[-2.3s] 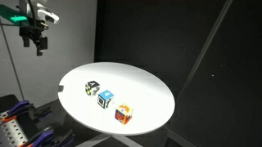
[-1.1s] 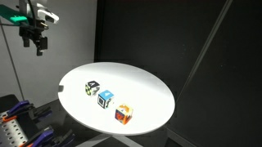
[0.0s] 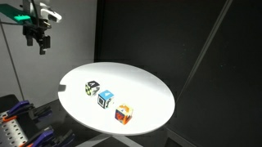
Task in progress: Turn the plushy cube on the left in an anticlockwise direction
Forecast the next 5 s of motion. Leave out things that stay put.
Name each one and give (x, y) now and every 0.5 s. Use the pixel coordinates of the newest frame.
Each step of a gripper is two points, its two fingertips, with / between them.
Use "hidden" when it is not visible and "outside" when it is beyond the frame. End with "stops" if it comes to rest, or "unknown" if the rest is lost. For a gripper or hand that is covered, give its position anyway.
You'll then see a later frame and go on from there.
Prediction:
gripper: (41, 55)/(30, 47) (49, 52)/(38, 44) (55, 51)/(44, 44) (59, 51)/(49, 45) (65, 51)/(55, 45) (70, 54)/(61, 47) (76, 57)/(68, 51) (82, 61)/(74, 54) (89, 64)/(81, 59) (91, 67)/(83, 62) (92, 67)/(83, 62)

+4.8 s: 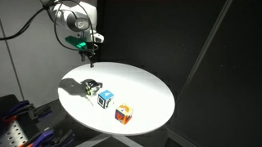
gripper: (92, 67)/(83, 62) (91, 67)/(83, 62) (92, 66)/(84, 61) (94, 68)/(86, 63) (94, 73)/(86, 68) (92, 76)/(84, 71) (92, 78)/(85, 72) (93, 81)/(85, 75) (94, 83)/(87, 77) (95, 84)/(87, 78) (95, 85)/(88, 79)

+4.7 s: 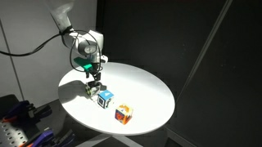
black and green checkered plush cube: (93, 88) (93, 88) (93, 88) (93, 88) (93, 89) (93, 89) (93, 86) (93, 81) (91, 79) (89, 79) (89, 78)
gripper: (95, 84)/(88, 78) (95, 86)/(88, 80) (96, 86)/(89, 81) (97, 87)/(90, 81) (96, 88)/(89, 82) (95, 87)/(92, 84) (94, 84)/(93, 83) (93, 77)/(92, 76) (93, 75)/(91, 75) (90, 75)/(89, 75) (90, 74)/(88, 74)

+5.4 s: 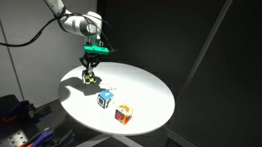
black and green checkered plush cube: (89, 77) (89, 77) (89, 77) (90, 75) (90, 72) (89, 72) (89, 73) (89, 76) (90, 78) (90, 80) (90, 81)

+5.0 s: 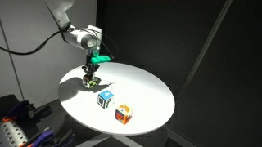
gripper: (91, 77)/(89, 78) (95, 75)/(87, 77) (97, 73)/(87, 76) (99, 71)/(88, 73) (100, 71)/(87, 72) (100, 70)/(86, 70) (99, 70)/(86, 68) (101, 69)/(90, 66) (98, 72)/(87, 68) (93, 70)/(82, 66) (90, 69)/(79, 64)

